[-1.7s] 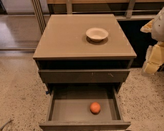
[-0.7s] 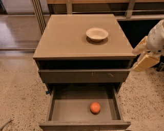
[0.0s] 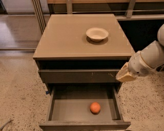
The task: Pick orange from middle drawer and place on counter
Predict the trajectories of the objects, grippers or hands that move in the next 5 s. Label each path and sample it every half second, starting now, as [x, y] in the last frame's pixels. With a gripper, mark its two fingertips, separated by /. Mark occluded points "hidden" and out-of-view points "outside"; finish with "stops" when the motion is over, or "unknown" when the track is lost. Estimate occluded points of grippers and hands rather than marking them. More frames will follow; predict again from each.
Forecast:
robot gripper with yellow fingers: [117, 76]/[117, 79] [116, 82]/[116, 85] [114, 88]/[115, 91] [109, 95]/[110, 98] [107, 100]/[107, 103] [105, 101]/[105, 105] [103, 103]/[104, 106] [102, 103]/[102, 108] [100, 102]/[100, 110] [99, 100]/[98, 112] [97, 99]/[97, 114]

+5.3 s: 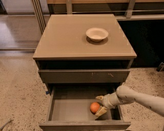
orange: [95, 107] [95, 107] [95, 108] [95, 108] [95, 107] [96, 100] [96, 93] [97, 90] [102, 71] [107, 54] [108, 50]
robot gripper with yellow fingers: [96, 98]/[96, 115] [95, 99]/[95, 116] [94, 102]/[93, 115] [94, 102]/[93, 115] [94, 101]/[93, 114] [94, 94]/[94, 107] [95, 87]/[94, 100] [95, 84]/[95, 97] [101, 64]/[99, 79] [107, 45]/[103, 62] [109, 42]/[104, 58]

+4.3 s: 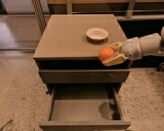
orange: [107, 55] [108, 51] [109, 48] [110, 44] [111, 42] [109, 41] [107, 41] stops
robot gripper with yellow fingers: [107, 47]/[103, 63] [108, 43]/[104, 59] [110, 40]/[105, 55] [111, 37]/[105, 51] [111, 35]/[105, 49] [110, 34]/[103, 47] [108, 35]/[101, 47] [108, 36]/[101, 48] [108, 36]/[101, 48] [108, 36]/[101, 48] [112, 33]/[101, 51]

